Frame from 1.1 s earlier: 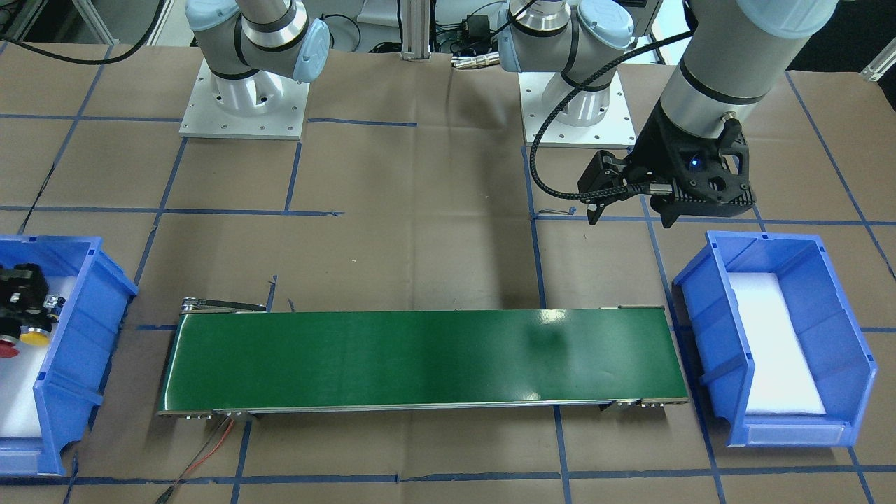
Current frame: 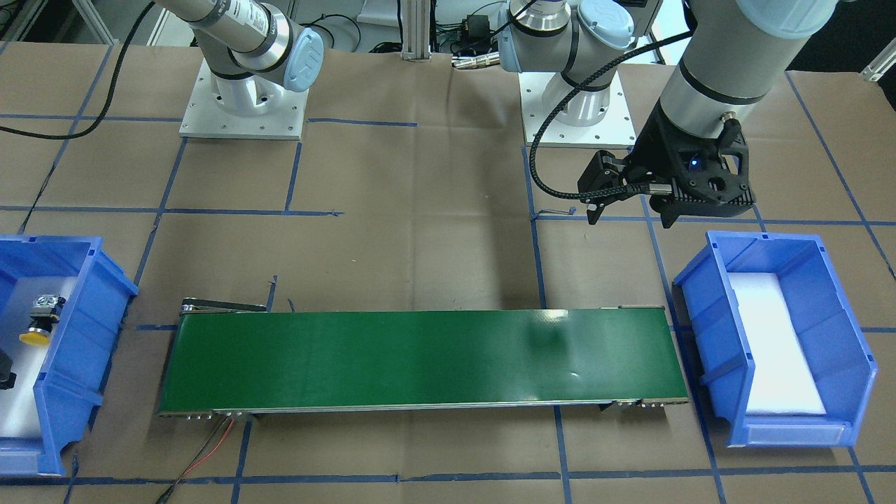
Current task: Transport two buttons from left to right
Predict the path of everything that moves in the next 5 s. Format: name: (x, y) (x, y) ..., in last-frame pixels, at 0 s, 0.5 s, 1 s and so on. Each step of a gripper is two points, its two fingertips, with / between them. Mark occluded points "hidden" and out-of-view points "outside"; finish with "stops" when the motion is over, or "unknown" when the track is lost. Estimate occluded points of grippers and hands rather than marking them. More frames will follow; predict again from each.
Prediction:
robot's right gripper: (5, 382)/outside (23, 383)/outside (34, 387)/outside (12, 380)/outside outside (76, 278)/outside (211, 209)/(136, 209) (235, 174)/(165, 172) (241, 171)/(171, 168) (260, 174)/(190, 172) (260, 178)/(190, 175)

